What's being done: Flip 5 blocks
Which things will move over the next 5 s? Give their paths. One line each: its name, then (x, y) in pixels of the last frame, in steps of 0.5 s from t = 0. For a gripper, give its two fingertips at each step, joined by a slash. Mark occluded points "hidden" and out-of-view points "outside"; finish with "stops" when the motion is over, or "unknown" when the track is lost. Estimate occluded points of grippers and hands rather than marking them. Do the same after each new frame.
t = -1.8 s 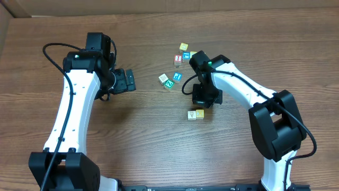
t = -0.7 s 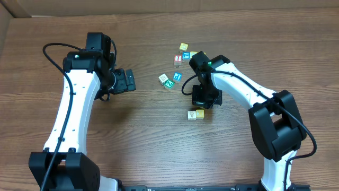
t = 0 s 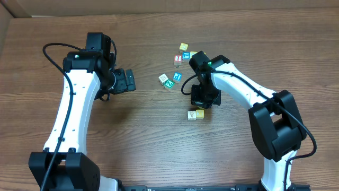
robot's right gripper: (201, 107)/(201, 107) (201, 109)/(201, 109) (199, 107)/(199, 107) (190, 105)/(190, 105) (193, 104)/(193, 104) (201, 106)/(201, 106) (201, 107)/(201, 107) (201, 108)/(201, 108) (200, 108)/(200, 108) (204, 103)/(204, 103) (200, 103)/(200, 103)

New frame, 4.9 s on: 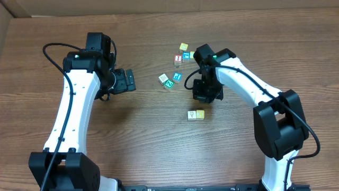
robot's right gripper: (202, 102)/(202, 102) (198, 105)/(198, 105) (199, 108)/(199, 108) (199, 107)/(199, 107) (199, 107)/(199, 107) (199, 108)/(199, 108) (195, 107)/(195, 107) (185, 91)/(190, 91) (176, 77)/(188, 80) (173, 62)/(186, 67) (172, 73)/(183, 77)

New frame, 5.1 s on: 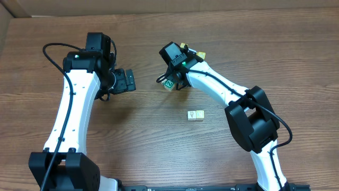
blue letter P block: hidden hidden hidden hidden hidden hidden (189, 85) (189, 85) (189, 85) (188, 89) (186, 98)
robot's right gripper: (174, 74)/(184, 77) (174, 74)/(184, 77) (177, 76)/(184, 78) (181, 83)/(190, 84) (184, 83)/(194, 85) (187, 87)/(196, 89) (185, 81)/(196, 81) (184, 83)/(194, 84) (185, 83)/(194, 83) (189, 86)/(195, 85) (183, 95)/(189, 94)

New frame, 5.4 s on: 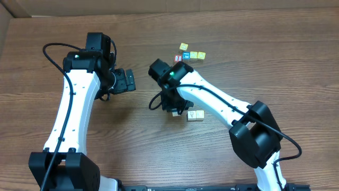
blue letter P block: (176, 112) (179, 117) stops
robot's right gripper: (174, 109)/(180, 108) (176, 114)/(182, 113) (177, 115)/(185, 114) (173, 112)/(184, 111) (174, 109)/(174, 109) (174, 114)/(174, 114) stops

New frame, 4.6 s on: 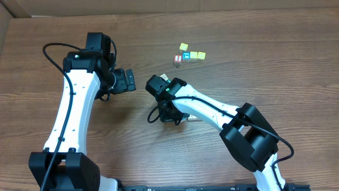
robot's right gripper: (174, 117)/(174, 117) (174, 117)/(174, 117) (176, 115)/(176, 115) (178, 117)/(178, 117) (178, 120)/(178, 120) (178, 117)/(178, 117) (178, 115)/(178, 115) (182, 122)/(182, 122) (184, 126)/(184, 126) (185, 125)/(185, 125) (185, 128)/(185, 128)

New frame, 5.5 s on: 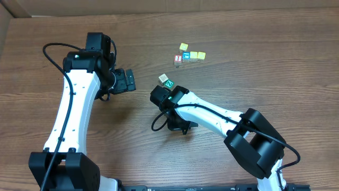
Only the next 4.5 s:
robot's right gripper: (186, 126)/(186, 126) (185, 125)/(185, 125) (185, 124)/(185, 124) (185, 124)/(185, 124) (175, 122)/(175, 122) (175, 117)/(175, 117) (179, 117)/(179, 117) (180, 118)/(180, 118) (181, 90)/(184, 90) (248, 63)/(270, 76)

